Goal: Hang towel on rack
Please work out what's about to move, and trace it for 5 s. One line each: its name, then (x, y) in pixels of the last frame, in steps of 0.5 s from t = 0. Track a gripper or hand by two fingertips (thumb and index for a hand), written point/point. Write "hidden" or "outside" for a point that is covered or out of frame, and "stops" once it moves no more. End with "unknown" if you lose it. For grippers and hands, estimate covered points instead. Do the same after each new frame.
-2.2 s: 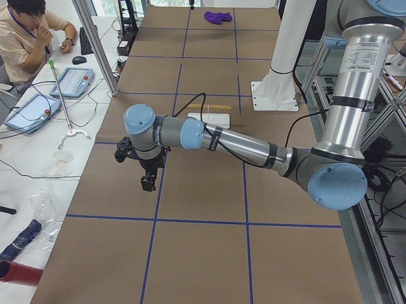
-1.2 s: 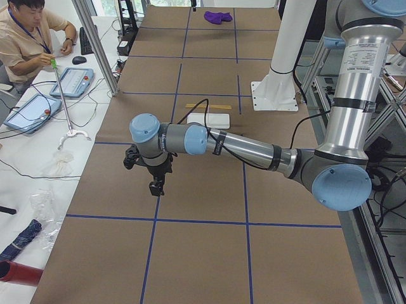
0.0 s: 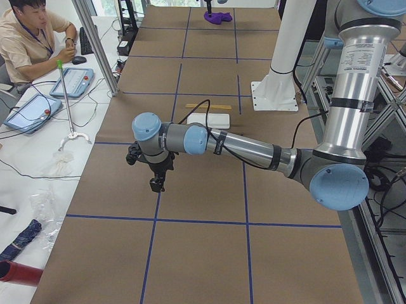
purple towel: (218, 17) (218, 17) (218, 17) (218, 17) (214, 17) (208, 17) (201, 21) (200, 36) (200, 49) (202, 56) (204, 62)
left gripper: (156, 192)/(160, 189) (156, 190)/(160, 188) (156, 188)/(159, 186) (155, 186)/(159, 184) (151, 178)/(154, 175) (149, 166)/(152, 163) (154, 140)/(157, 137) (169, 93)/(173, 91) (181, 63)/(185, 61) (187, 57)/(191, 56) (192, 53)/(197, 52)
right gripper: (209, 16)/(211, 16) (215, 16)/(218, 16) (221, 16)/(223, 16) (222, 16)/(224, 16) (216, 11)/(218, 11) (212, 8)/(214, 8) outside outside (198, 33)/(200, 33) (201, 39)/(203, 39) (203, 44)/(205, 44)

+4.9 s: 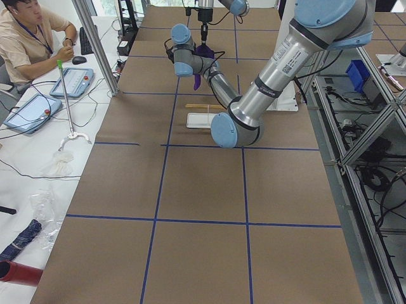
purple towel: (204, 62) (204, 62) (204, 62) (203, 65) (199, 77) (198, 95) (200, 102) (202, 109) stops
left gripper: (192, 53)/(196, 52) (195, 52)/(199, 51) (198, 50)/(202, 50) (199, 52)/(203, 52) (196, 63)/(199, 63) (192, 81)/(196, 81) (192, 91)/(196, 91) (191, 100)/(196, 100) (183, 105)/(189, 103) (170, 129)/(175, 127) (151, 169)/(155, 166)
right gripper: (203, 44)/(205, 44) (203, 44)/(205, 44) (204, 45)/(206, 45) (204, 44)/(206, 43) (201, 40)/(203, 38) (197, 36)/(199, 35) (196, 36)/(198, 35) (195, 36)/(197, 34) (191, 31)/(193, 29) (189, 22)/(191, 21) (187, 10)/(189, 9)

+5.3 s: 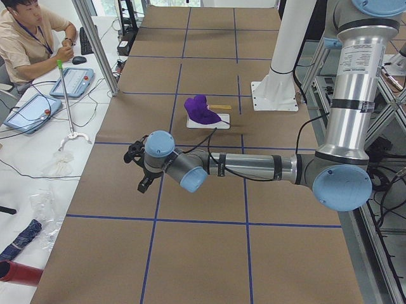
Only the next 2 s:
left gripper: (140, 193)/(143, 189) (142, 204)/(145, 201) (149, 209)/(153, 206) (157, 213)/(160, 211) (154, 213)/(158, 210)
hand on the left: (68, 46)/(73, 47) (60, 41)/(66, 41) (45, 30)/(52, 27) (29, 18)/(38, 13) (25, 15)/(34, 12)

